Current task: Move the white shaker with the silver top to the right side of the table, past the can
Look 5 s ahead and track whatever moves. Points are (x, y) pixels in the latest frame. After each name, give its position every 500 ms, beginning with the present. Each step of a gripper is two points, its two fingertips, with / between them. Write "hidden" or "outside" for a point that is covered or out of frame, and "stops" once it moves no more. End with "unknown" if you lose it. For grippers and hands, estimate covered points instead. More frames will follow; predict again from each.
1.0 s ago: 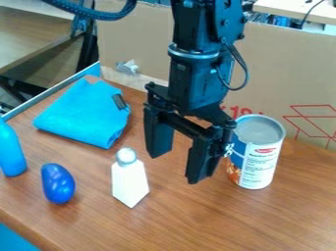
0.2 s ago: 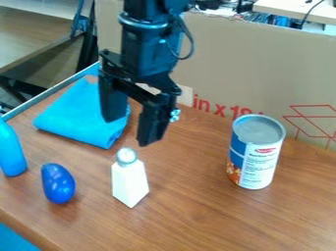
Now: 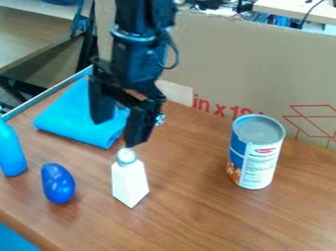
white shaker with silver top: (130, 179) (130, 179) (130, 179) (145, 161) (245, 137) (334, 189) (333, 214) (325, 217) (323, 219) stops
black robot gripper: (102, 121)/(135, 144) (108, 141)/(137, 162) (112, 164)/(141, 184) (129, 146)/(156, 163) (227, 121)/(260, 139) (324, 164)/(334, 185) outside (314, 201)/(334, 229) (273, 178)/(304, 208) (222, 150)/(264, 183) (191, 134)/(240, 167)

